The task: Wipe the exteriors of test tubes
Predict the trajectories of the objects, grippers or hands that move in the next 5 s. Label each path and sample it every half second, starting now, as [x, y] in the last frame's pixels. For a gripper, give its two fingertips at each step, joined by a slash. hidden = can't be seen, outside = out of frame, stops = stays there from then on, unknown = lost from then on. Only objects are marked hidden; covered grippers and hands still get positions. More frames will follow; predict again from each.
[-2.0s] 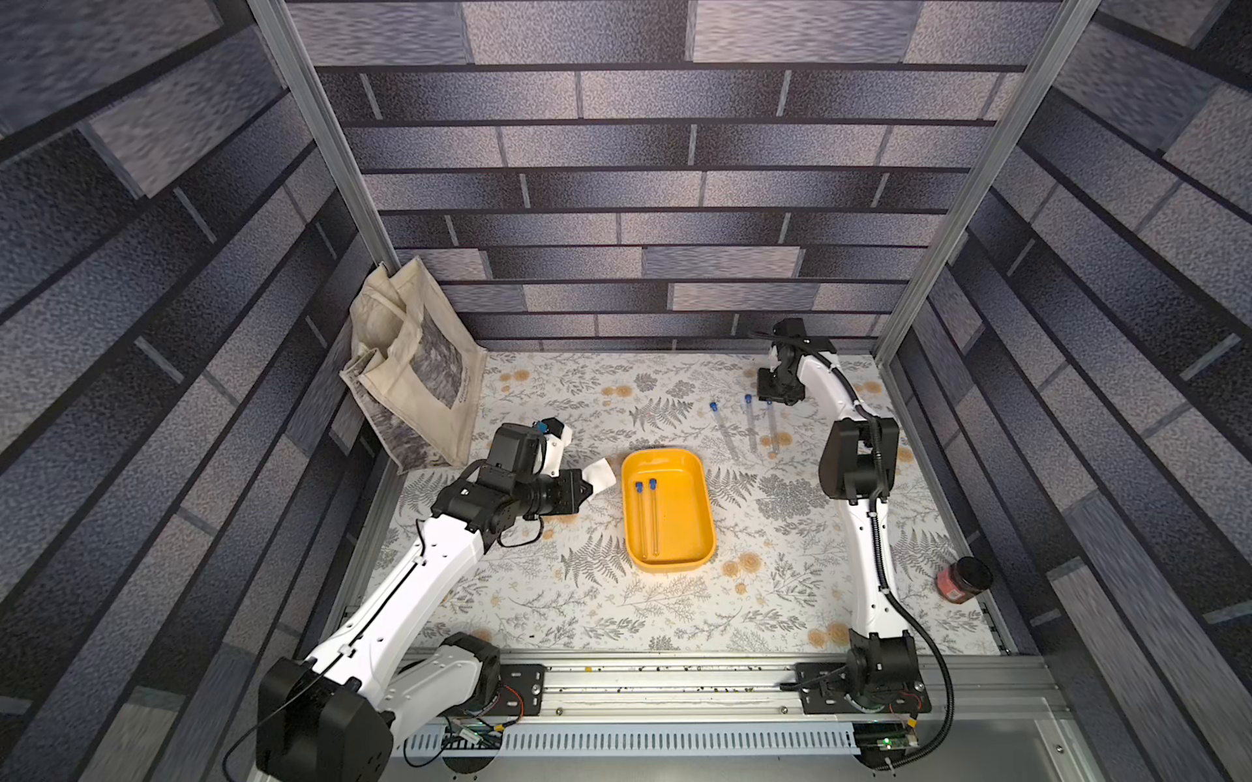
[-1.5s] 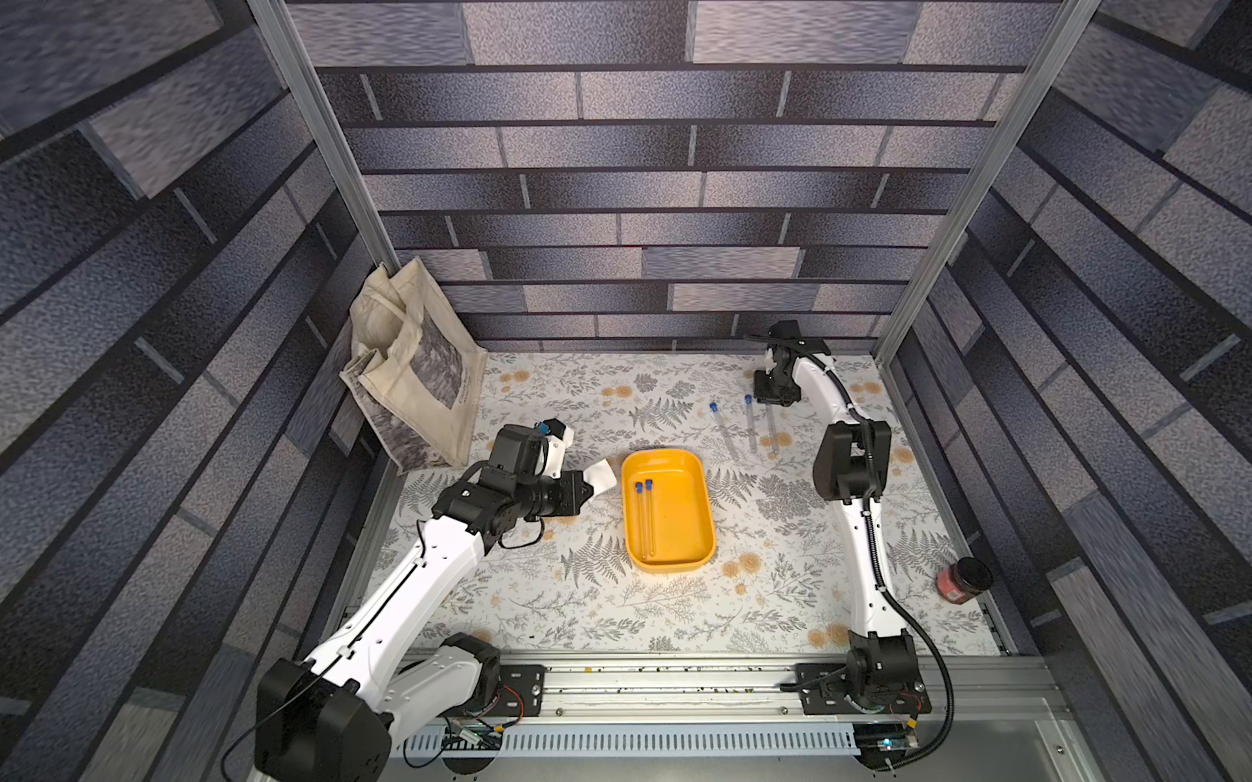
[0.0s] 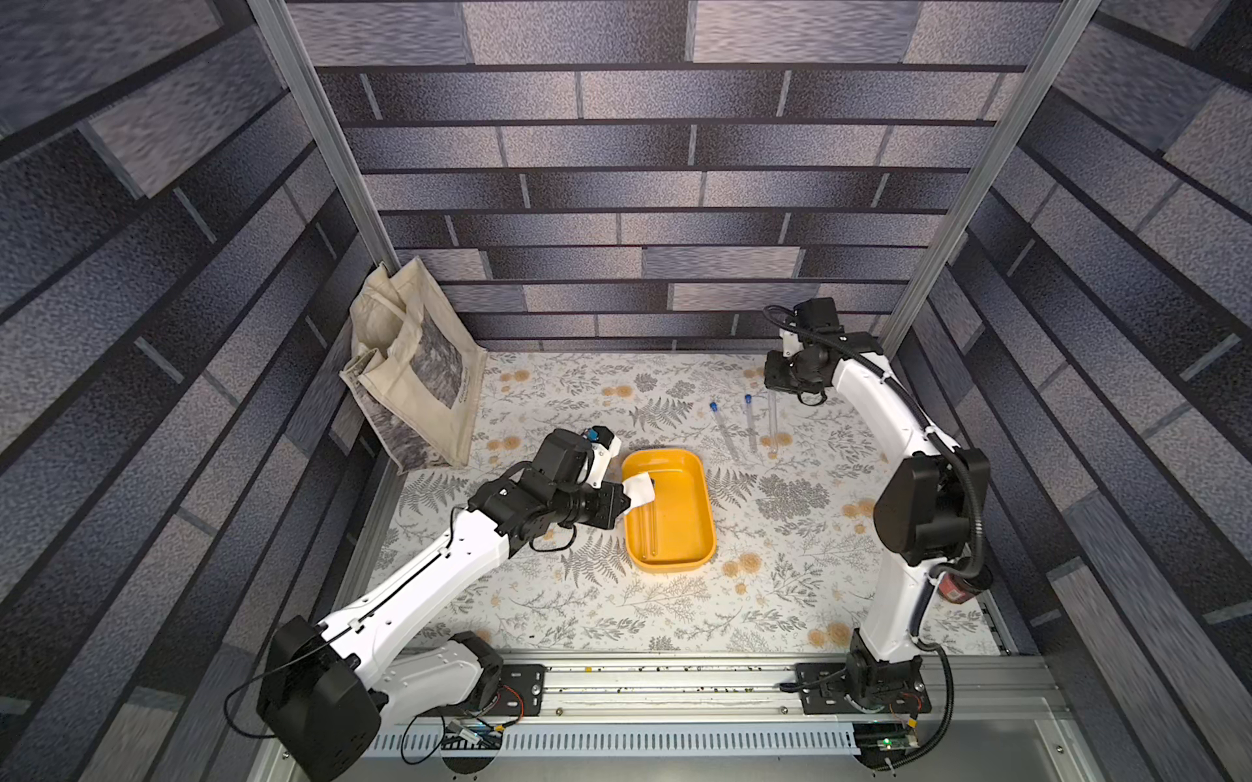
white wipe: [638, 491] [689, 504] [706, 510] [707, 512] [707, 513] [708, 524] [703, 518] [695, 481] [699, 500] [704, 527] [696, 479]
clear test tube with blue cap: [773, 414] [712, 461] [708, 485] [711, 505] [710, 507] [707, 497] stops
left gripper: [628, 497]/[630, 504] [677, 508]/[679, 516] [692, 514]/[694, 520] [691, 514]/[693, 520] [692, 515]/[693, 522] [692, 526]/[694, 534] [689, 520]/[689, 527] [683, 480]/[685, 487] [685, 500]/[687, 507] [688, 529]/[690, 534] [687, 481]/[689, 487]
right gripper: [767, 381]/[773, 385] [698, 426]/[704, 430] [696, 444]/[702, 450] [699, 461]/[705, 467] [697, 463]/[703, 469] [694, 454]/[700, 459] stops

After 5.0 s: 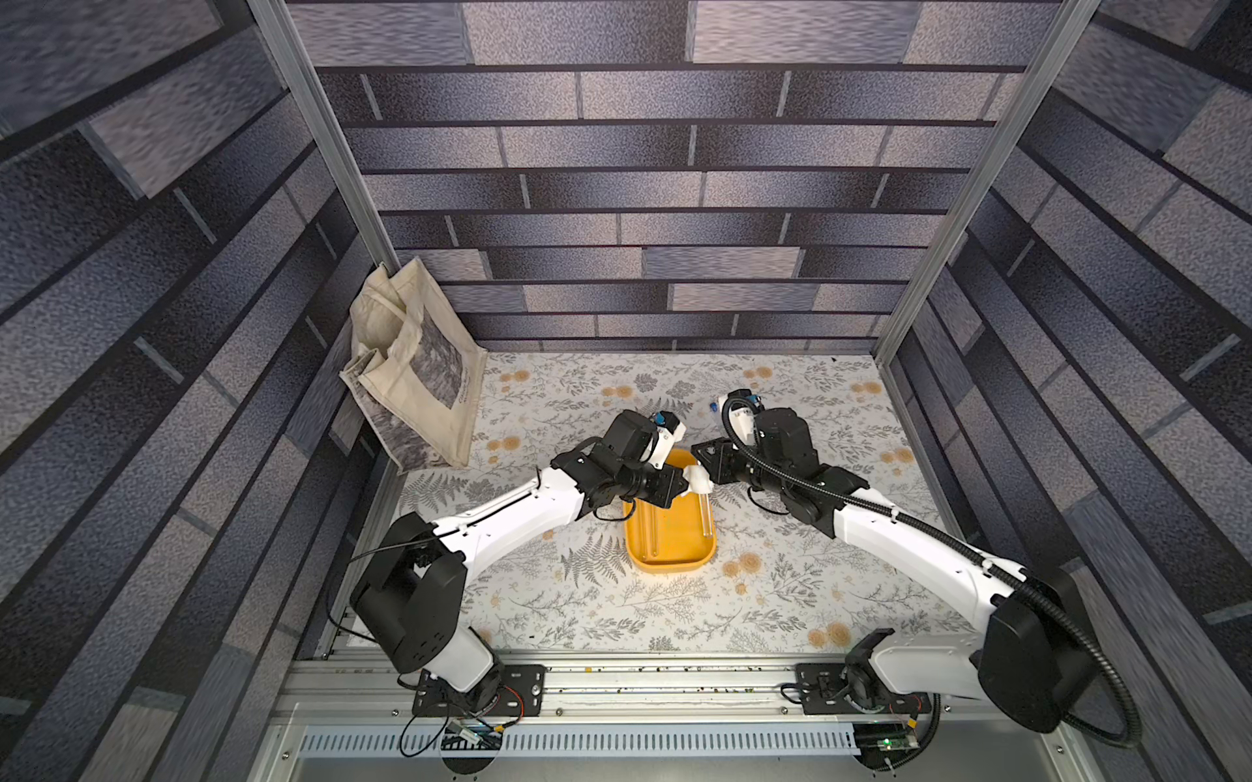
white wipe: [696, 479] [690, 497] [679, 528] [698, 529] [697, 505] [696, 482] [696, 477] [695, 477] [694, 477] [695, 504] [695, 536]
left gripper: [687, 481]/[689, 487] [681, 497]/[681, 504] [671, 524]/[669, 532] [691, 528]/[690, 536] [698, 508]/[700, 516] [698, 485]/[700, 492] [697, 479]/[699, 485] [695, 480]/[697, 486] [693, 480]/[695, 486] [696, 505]/[698, 511] [696, 537]/[698, 544]

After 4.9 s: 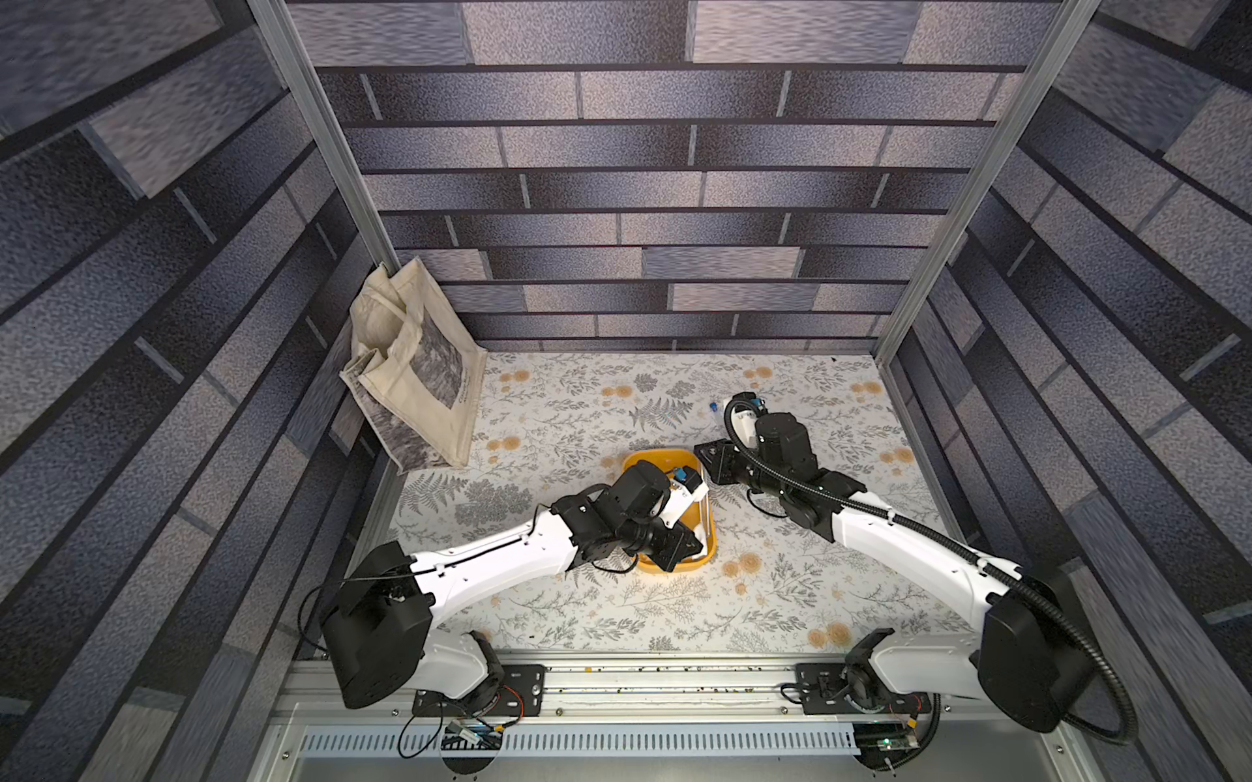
white wipe: [696, 542] [691, 510] [694, 471] [691, 504] [689, 519] [690, 480] [688, 502] [693, 532] [694, 519] stops
left gripper: [698, 542]/[700, 549] [691, 514]/[693, 520] [694, 473]/[696, 481] [692, 506]/[694, 514] [691, 521]/[693, 529] [691, 483]/[693, 491] [684, 508]/[686, 515] [685, 536]/[687, 543] [681, 522]/[683, 528] [677, 517]/[678, 523] [674, 511]/[674, 519]

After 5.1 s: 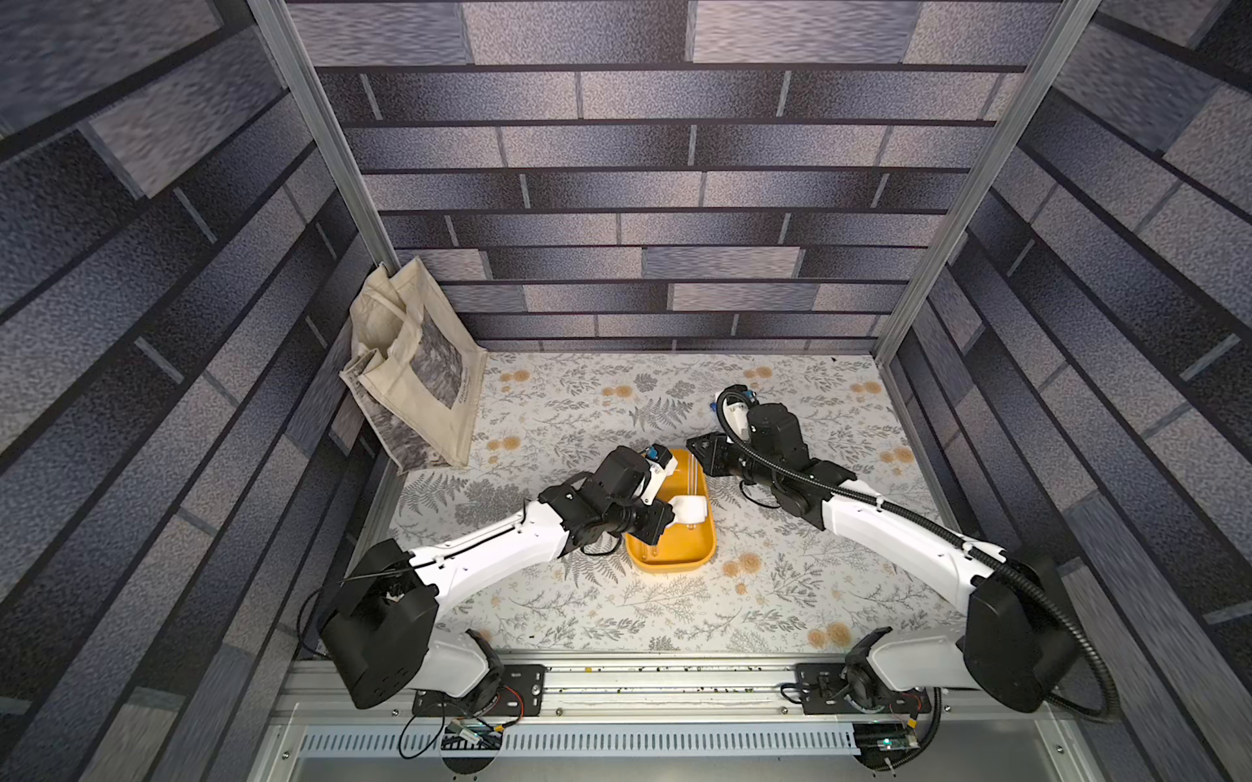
white wipe: [689, 510] [687, 487] [686, 475] [685, 506] [686, 496] [687, 487] [687, 508] [685, 495] [686, 482] [675, 501] [670, 493]
left gripper: [673, 510]/[673, 518] [673, 487]/[673, 495] [672, 475]/[672, 483] [670, 506]/[670, 514] [672, 498]/[673, 504] [675, 490]/[677, 497] [673, 509]/[674, 517] [672, 496]/[672, 504] [675, 482]/[675, 489] [665, 504]/[665, 512] [659, 496]/[659, 503]

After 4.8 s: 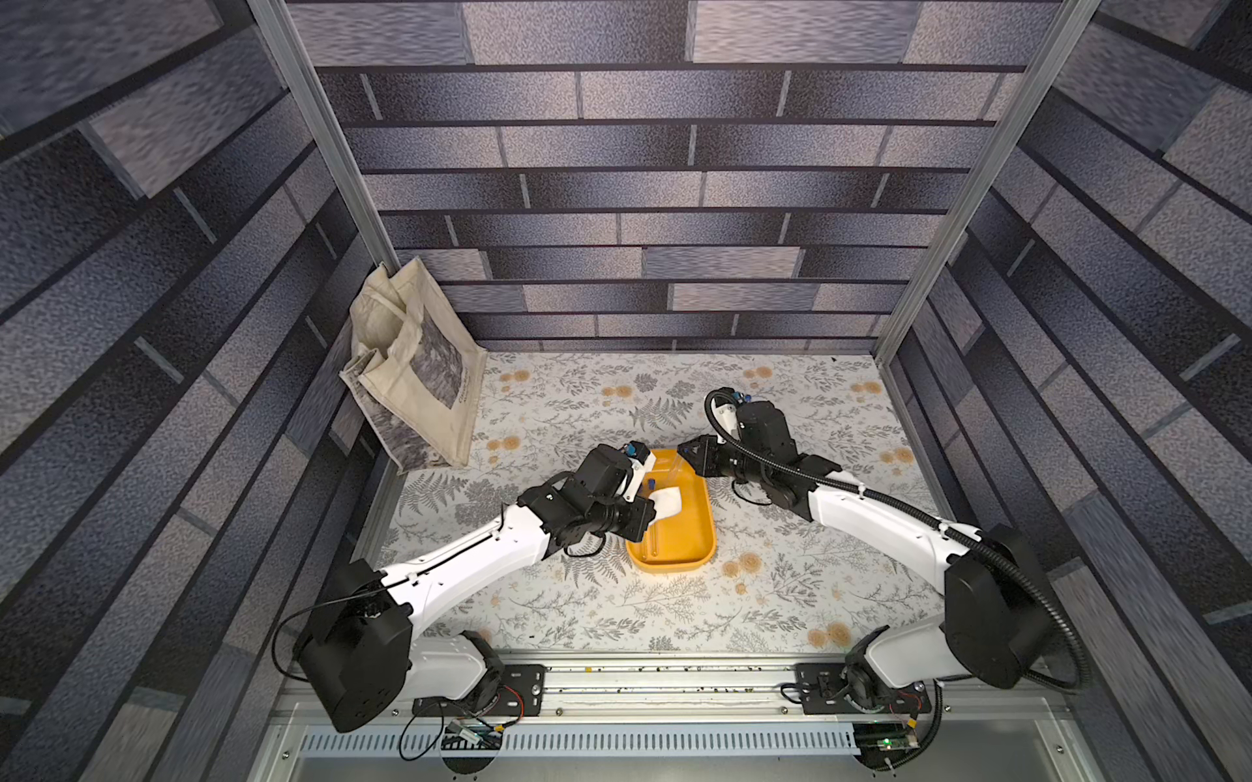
white wipe: [665, 502] [676, 480] [672, 489] [667, 503] [672, 497] [655, 509] [638, 490] [666, 496] [677, 470] [669, 490] [641, 516]
left gripper: [655, 506]/[655, 514] [664, 482]/[664, 490] [662, 488]/[661, 496] [659, 501]/[657, 509] [663, 495]/[661, 502] [649, 506]/[647, 514] [637, 491]/[635, 499] [662, 493]/[660, 500] [674, 467]/[674, 475] [672, 484]/[671, 491] [645, 513]/[644, 521]

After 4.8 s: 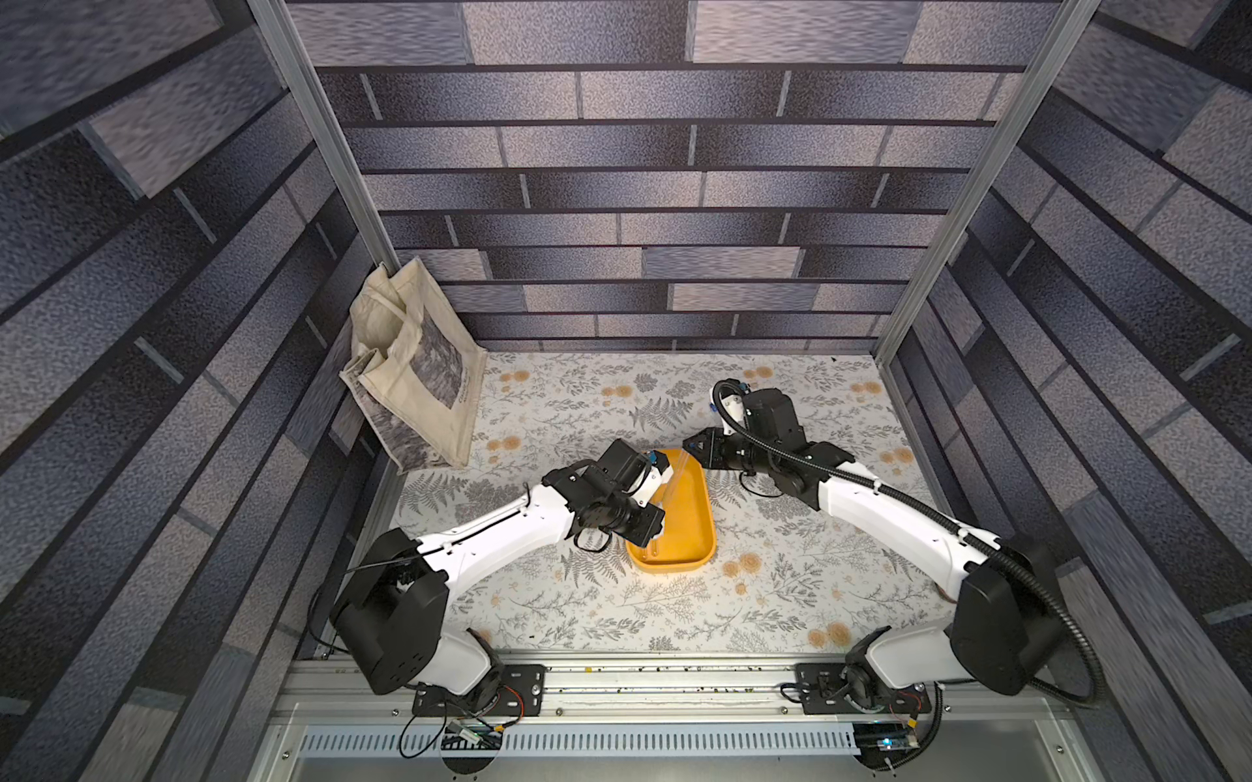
white wipe: [655, 526] [621, 502] [586, 478] stops
clear test tube with blue cap: [673, 481] [673, 494] [673, 508] [674, 515] stops
left gripper: [661, 520]/[659, 528] [621, 502]/[621, 510] [581, 484]/[583, 492] stops
right gripper: [683, 444]/[689, 450] [677, 456]/[683, 462] [672, 469]/[678, 475] [668, 476]/[680, 482] [667, 471]/[686, 479] [703, 425]/[719, 438] [725, 398]/[748, 405] [734, 399]/[762, 402] stops

